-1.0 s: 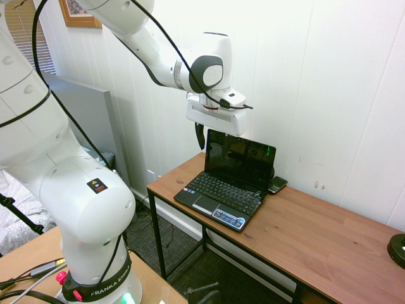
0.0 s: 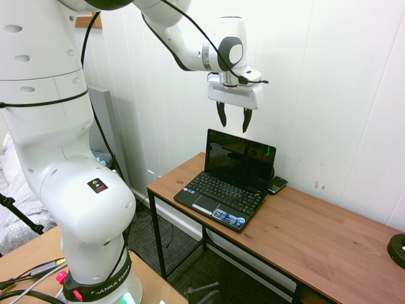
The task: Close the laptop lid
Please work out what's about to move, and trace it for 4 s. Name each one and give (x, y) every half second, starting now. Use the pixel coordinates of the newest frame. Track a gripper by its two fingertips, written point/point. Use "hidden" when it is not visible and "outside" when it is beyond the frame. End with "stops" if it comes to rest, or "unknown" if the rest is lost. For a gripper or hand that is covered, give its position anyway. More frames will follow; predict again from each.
black laptop lid: (239, 160) (239, 160) (239, 160) (239, 160) (236, 164) (229, 174) (221, 185) (220, 193) (220, 199)
gripper: (244, 130)/(226, 124) (248, 130)/(235, 125) (247, 134)/(241, 132) (241, 138)/(241, 138) (235, 142)/(235, 142) (225, 158)/(225, 158) (215, 178)/(215, 178) (208, 193)/(208, 193) (210, 198)/(210, 198)

